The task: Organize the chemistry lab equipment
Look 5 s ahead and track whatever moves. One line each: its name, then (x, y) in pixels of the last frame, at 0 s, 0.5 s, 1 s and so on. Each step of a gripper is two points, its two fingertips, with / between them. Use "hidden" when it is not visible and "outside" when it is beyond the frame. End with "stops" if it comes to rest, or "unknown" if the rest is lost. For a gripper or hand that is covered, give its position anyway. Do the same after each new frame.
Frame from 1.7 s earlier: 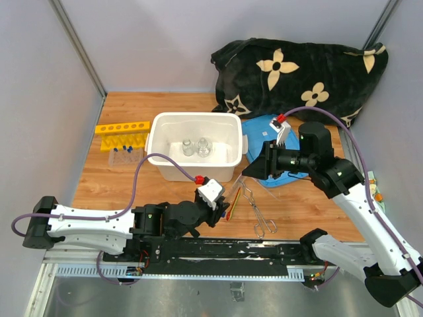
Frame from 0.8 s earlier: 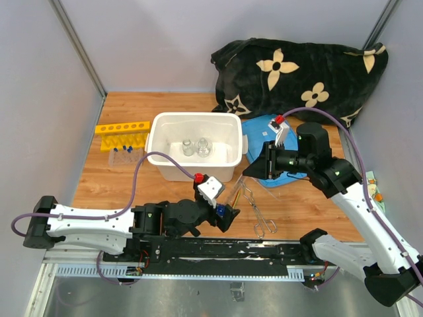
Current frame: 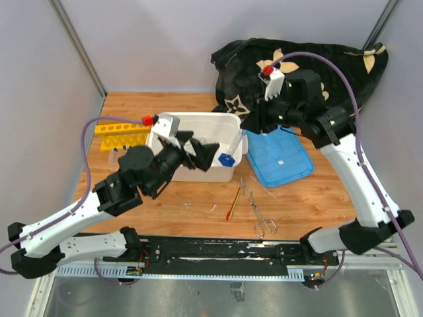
graduated cylinder with blue base: (234, 145) (232, 137) (229, 129) (227, 128) (224, 137) (221, 141) (220, 142) (219, 143) (219, 143) hidden hidden
robot's left gripper: (194, 132)/(219, 142) (174, 79)/(190, 74) (170, 101)/(184, 93) (165, 104)/(179, 95) (160, 104)/(172, 92) (161, 106)/(172, 93) (160, 108)/(172, 96) (160, 110)/(172, 98) stops
robot's right gripper: (241, 125)/(245, 124) (230, 101)/(234, 99) (228, 107)/(231, 105) (224, 114)/(228, 111) (223, 130)/(226, 127) (219, 130)/(222, 127) (217, 130)/(220, 128) (218, 130)/(221, 127) (218, 133)/(224, 129) (220, 128)/(225, 124) (219, 116)/(225, 111)

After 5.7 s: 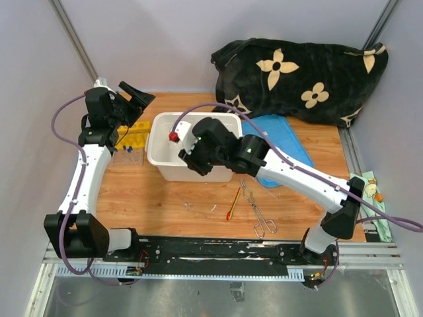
robot's left gripper: (142, 111)/(153, 96) (141, 128)/(153, 119) (139, 159)/(150, 156) (135, 164)/(147, 161) stops
robot's right gripper: (189, 167)/(192, 161) (201, 199)/(203, 193) (193, 222)/(197, 215) (174, 206)/(179, 199) (169, 205)/(174, 198) (176, 206)/(181, 199) (176, 205)/(180, 199) (176, 203)/(181, 198) (181, 204)/(185, 199) (183, 205)/(187, 200) (179, 205)/(182, 201)

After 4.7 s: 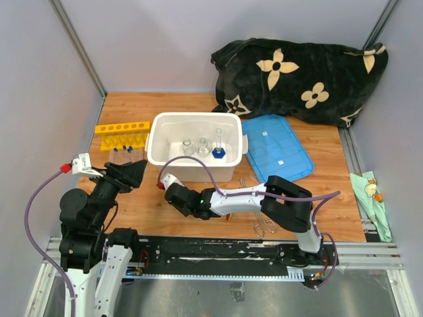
thin glass rod: hidden hidden hidden (190, 177) (193, 137) (195, 135) (203, 141) (204, 150) (205, 155) stops
robot's left gripper: (133, 162)/(145, 159) (133, 162)/(146, 159) (135, 162)/(147, 158) (140, 137)/(151, 131) (148, 103)/(158, 94) (151, 101)/(162, 91) (154, 95)/(164, 86) stops
robot's right gripper: (181, 205)/(186, 200) (179, 206)/(181, 203) (186, 209)/(187, 208) (204, 193)/(205, 192) (208, 139)/(209, 138) (204, 143)/(204, 142) (205, 145)/(206, 144) (207, 152)/(207, 151) (207, 157)/(207, 156) (208, 161)/(209, 160) (209, 161)/(209, 160)

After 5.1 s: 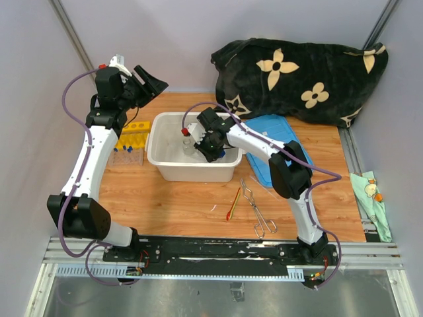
robot's left gripper: (156, 93)/(167, 84) (156, 94)/(167, 85) (156, 95)/(167, 86) (157, 96)/(167, 87) (158, 89)/(168, 80) (163, 89)/(172, 80) (165, 98)/(174, 89) (165, 101)/(174, 92) stops
robot's right gripper: (209, 161)/(209, 160) (208, 162)/(210, 160) (209, 161)/(210, 158) (210, 141)/(212, 138) (250, 134)/(254, 131) (270, 185)/(274, 184) (268, 192)/(271, 191) (268, 189)/(270, 188) (267, 192)/(272, 191) (268, 193)/(273, 192) (262, 191)/(265, 190)

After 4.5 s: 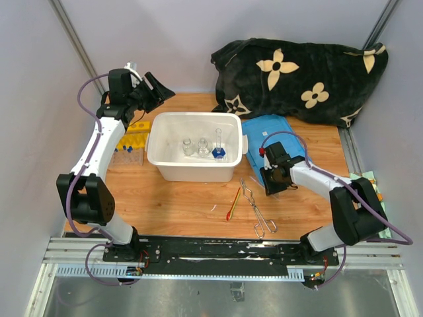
clear plastic pipette: (264, 188) (262, 187) (261, 187) (261, 156) (237, 130) (204, 124) hidden hidden (210, 152) stops
robot's right gripper: (268, 193)/(273, 192) (262, 191)/(264, 190) (261, 190)/(262, 190) (262, 165)/(262, 165) (256, 120)/(257, 120) (194, 147)/(195, 146) (199, 163)/(200, 163) (200, 163)/(200, 162) (209, 153)/(209, 152) stops

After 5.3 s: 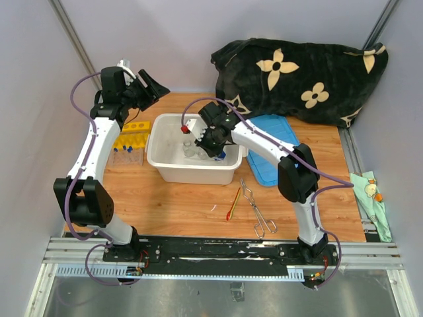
robot's left gripper: (158, 99)/(168, 90) (159, 101)/(169, 92) (160, 104)/(170, 96) (160, 104)/(170, 96) (161, 104)/(171, 95) (162, 106)/(171, 97) (161, 102)/(171, 93) (161, 93)/(170, 83) (160, 95)/(169, 86) (150, 100)/(160, 93) (147, 112)/(157, 105)
robot's right gripper: (210, 156)/(210, 156) (210, 159)/(210, 159) (211, 162)/(211, 161) (211, 163)/(211, 162) (211, 163)/(212, 160) (208, 153)/(211, 146) (223, 122)/(229, 115) (258, 171)/(269, 165) (245, 204)/(258, 195) (234, 212)/(247, 207) (222, 209)/(236, 206)

